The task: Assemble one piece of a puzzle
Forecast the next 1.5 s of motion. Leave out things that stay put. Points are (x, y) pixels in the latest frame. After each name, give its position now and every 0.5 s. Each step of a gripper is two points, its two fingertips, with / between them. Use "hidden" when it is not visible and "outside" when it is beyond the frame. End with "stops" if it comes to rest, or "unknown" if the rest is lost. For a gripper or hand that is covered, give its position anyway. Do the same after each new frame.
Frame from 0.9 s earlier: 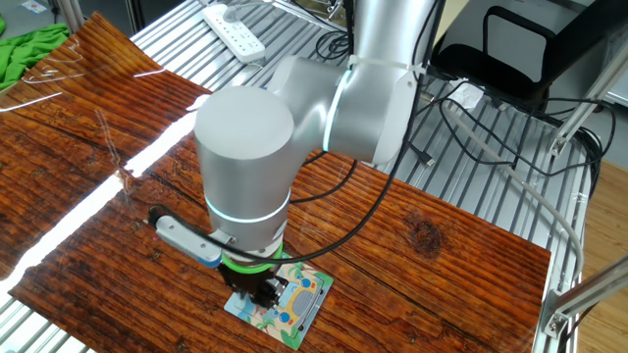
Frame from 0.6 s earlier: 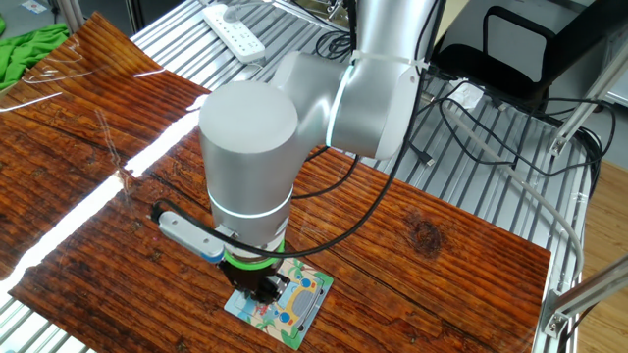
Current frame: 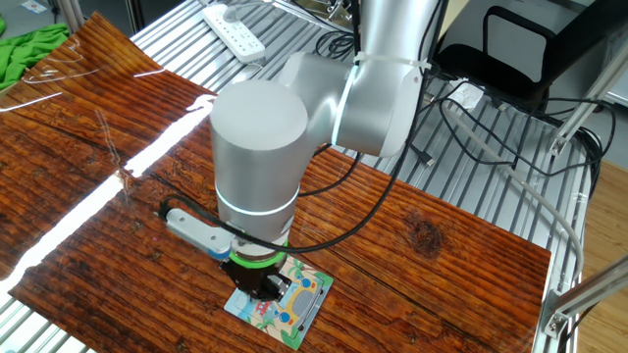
gripper: (257, 299)/(254, 298) (254, 297)/(254, 297) (245, 285)/(245, 285) (239, 272)/(239, 272)

